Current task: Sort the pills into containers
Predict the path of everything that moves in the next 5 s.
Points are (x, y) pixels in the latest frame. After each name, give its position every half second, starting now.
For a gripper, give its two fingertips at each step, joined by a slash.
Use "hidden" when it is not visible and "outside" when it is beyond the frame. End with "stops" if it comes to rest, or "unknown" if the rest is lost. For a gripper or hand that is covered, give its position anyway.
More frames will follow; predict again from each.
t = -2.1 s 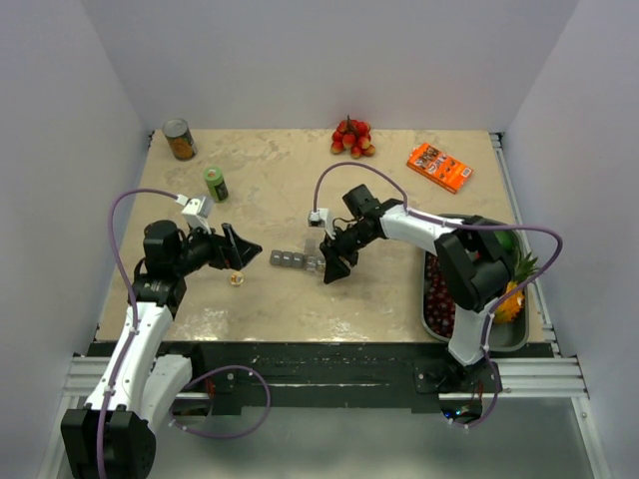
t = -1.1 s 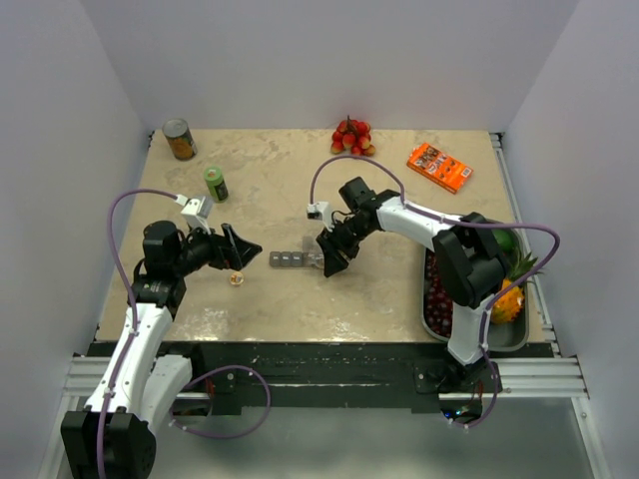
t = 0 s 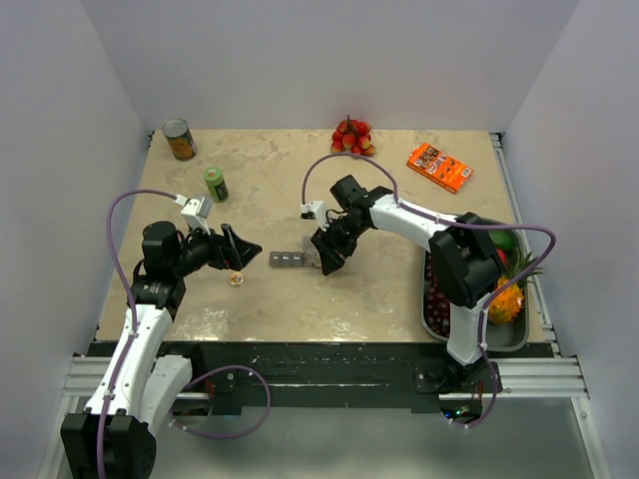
clear pill bottle: (323, 254) (323, 254) (323, 253) (323, 253) (323, 252) (322, 253) (321, 253) (320, 252) (317, 247) (319, 215) (331, 177)
robot's left gripper: (235, 241)/(260, 247) (236, 241)/(260, 247) (236, 240)/(260, 246) (236, 240)/(260, 246) (236, 240)/(260, 246) (236, 240)/(260, 246) (236, 240)/(260, 246) (236, 240)/(260, 247) (236, 240)/(260, 246) (234, 258)/(258, 254) (218, 269)/(246, 258)
robot's right gripper: (325, 273)/(331, 262) (324, 274)/(331, 263) (324, 272)/(331, 260) (324, 273)/(331, 261) (323, 271)/(331, 259) (323, 273)/(331, 260) (323, 274)/(331, 261) (321, 273)/(328, 260) (320, 266)/(326, 253) (316, 241)/(321, 223) (324, 186)/(336, 166)

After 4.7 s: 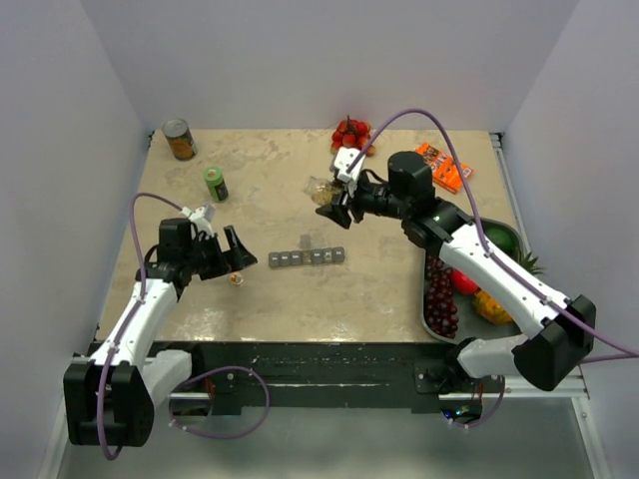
clear pill bottle: (321, 191) (340, 163) (351, 176) (357, 191) (355, 200) (349, 217) (351, 222) (350, 226) (350, 228) (350, 238) (345, 239)
small round bottle cap: (237, 278) (237, 278) (237, 278) (237, 278) (237, 278) (291, 227) (320, 218) (330, 221) (334, 224) (335, 231) (332, 232)
robot's left gripper: (229, 267)/(255, 259) (215, 276)/(244, 265) (228, 279)/(254, 274) (226, 278)/(244, 276) (228, 278)/(242, 277) (290, 225)/(297, 226) (322, 213)/(322, 216) (330, 219)/(331, 220) (334, 221)/(337, 223) (334, 227)/(338, 231) (336, 226)/(337, 239)
robot's right gripper: (318, 208)/(326, 188) (331, 171)/(346, 152) (338, 198)/(352, 178) (342, 200)/(356, 180) (341, 212)/(353, 191) (342, 237)/(346, 214) (347, 240)/(350, 219) (345, 246)/(347, 225) (349, 247)/(351, 226) (345, 257)/(348, 239) (340, 260)/(338, 245)

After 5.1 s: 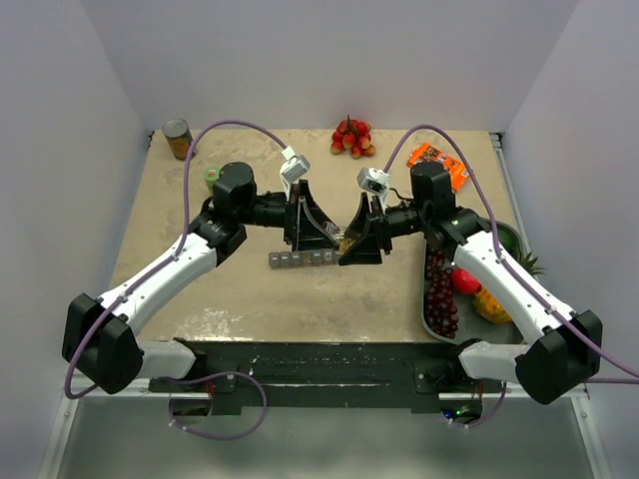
clear pill bottle: (344, 239) (342, 239) (346, 232) (350, 226) (352, 225) (351, 230) (347, 237) (345, 236) (341, 230) (343, 229) (348, 230)
small round bottle cap: (332, 232) (327, 233) (330, 228) (334, 221) (337, 219) (338, 222) (338, 224) (337, 222) (330, 222) (331, 222) (335, 224)
robot's left gripper: (338, 229)/(339, 244) (324, 221)/(328, 243) (302, 223)/(308, 242) (320, 215)/(328, 213) (336, 218)/(342, 215) (339, 222)/(344, 224) (340, 225)/(343, 234) (347, 220)/(346, 240) (317, 205)/(322, 231) (309, 206)/(319, 219) (324, 220)/(341, 220)
robot's right gripper: (339, 260)/(336, 245) (339, 261)/(336, 244) (343, 254)/(341, 234) (348, 242)/(350, 221) (348, 241)/(350, 220) (346, 248)/(348, 228) (337, 261)/(335, 249) (337, 257)/(333, 244) (337, 255)/(335, 239) (339, 250)/(340, 230) (342, 246)/(345, 225)

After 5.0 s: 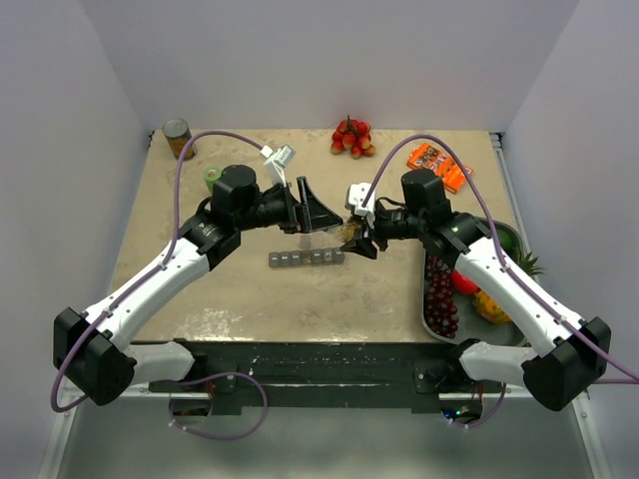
clear pill bottle: (348, 231) (348, 230) (345, 243) (339, 249) (342, 246) (348, 242) (351, 242) (350, 249) (338, 263) (344, 248) (347, 246)
small round bottle cap: (335, 224) (334, 223) (333, 233) (329, 240) (330, 239) (332, 238) (337, 237) (337, 242) (326, 256) (330, 240) (334, 239)
robot's left gripper: (324, 220)/(342, 220) (327, 224)/(338, 223) (332, 228)/(339, 233) (336, 227)/(336, 257) (315, 220)/(321, 251) (326, 220)/(341, 223) (330, 232)/(346, 234) (338, 239)/(344, 247) (334, 242)/(334, 280) (317, 226)/(326, 245) (327, 238)/(343, 239)
robot's right gripper: (342, 246)/(345, 225) (342, 246)/(345, 224) (340, 255)/(342, 236) (336, 275)/(331, 261) (338, 268)/(336, 250) (346, 259)/(348, 237) (347, 257)/(350, 235) (344, 267)/(345, 246) (337, 289)/(332, 274) (338, 268)/(339, 250) (342, 261)/(346, 242)

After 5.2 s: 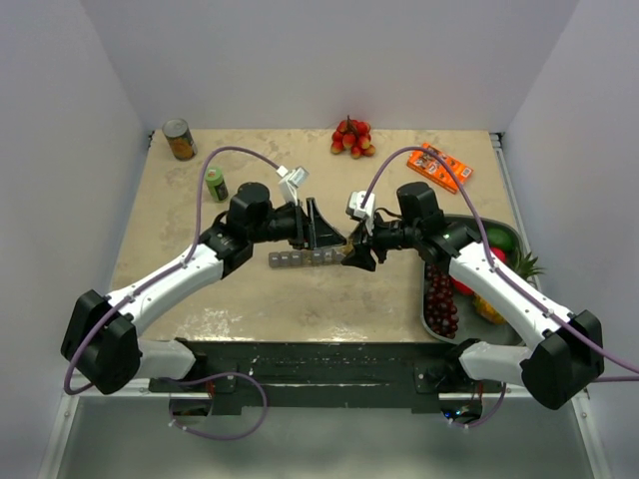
clear pill bottle: (348, 246) (347, 251) (338, 265) (339, 253) (346, 249) (345, 249) (337, 262) stops
small round bottle cap: (335, 239) (335, 242) (325, 258) (326, 246) (333, 241) (333, 241) (325, 254) (325, 253) stops
robot's left gripper: (334, 238)/(345, 239) (337, 247)/(341, 254) (346, 241)/(342, 279) (317, 223)/(326, 252) (326, 236)/(340, 243) (332, 239)/(339, 244) (335, 244)/(333, 283) (324, 222)/(328, 258) (322, 235)/(335, 247) (330, 245)/(338, 250) (328, 251)/(330, 268)
robot's right gripper: (342, 261)/(346, 242) (339, 275)/(340, 258) (336, 292)/(329, 278) (337, 274)/(335, 254) (342, 265)/(343, 245) (341, 267)/(342, 248) (333, 287)/(328, 273) (334, 283)/(331, 266) (336, 278)/(337, 260) (336, 276)/(337, 259) (333, 283)/(330, 265)

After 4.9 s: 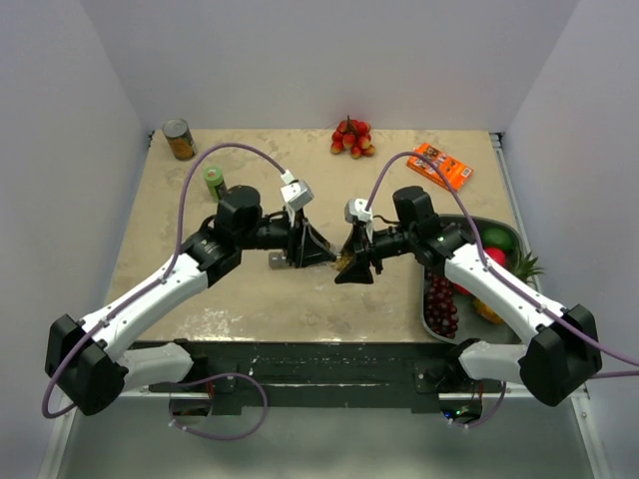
clear pill bottle: (341, 258) (339, 262) (338, 264) (338, 264) (334, 265) (322, 265) (225, 248) (200, 244) stops
small round bottle cap: (330, 249) (327, 254) (326, 257) (326, 257) (320, 257) (306, 257) hidden (196, 237) (196, 237) hidden hidden
robot's left gripper: (331, 247)/(336, 259) (333, 239)/(330, 282) (330, 235)/(327, 280) (338, 241)/(332, 277) (333, 252)/(330, 270) (313, 254)/(317, 268) (211, 239)/(226, 238) (178, 242)/(202, 233) (197, 218)/(226, 214) (264, 229)/(279, 230) (286, 221)/(293, 221)
robot's right gripper: (335, 278)/(335, 260) (335, 287)/(330, 270) (336, 288)/(332, 271) (336, 288)/(332, 271) (336, 288)/(333, 271) (340, 278)/(341, 246) (357, 257)/(370, 227) (360, 256)/(373, 227) (355, 275)/(358, 239) (338, 276)/(335, 244) (334, 268)/(332, 247)

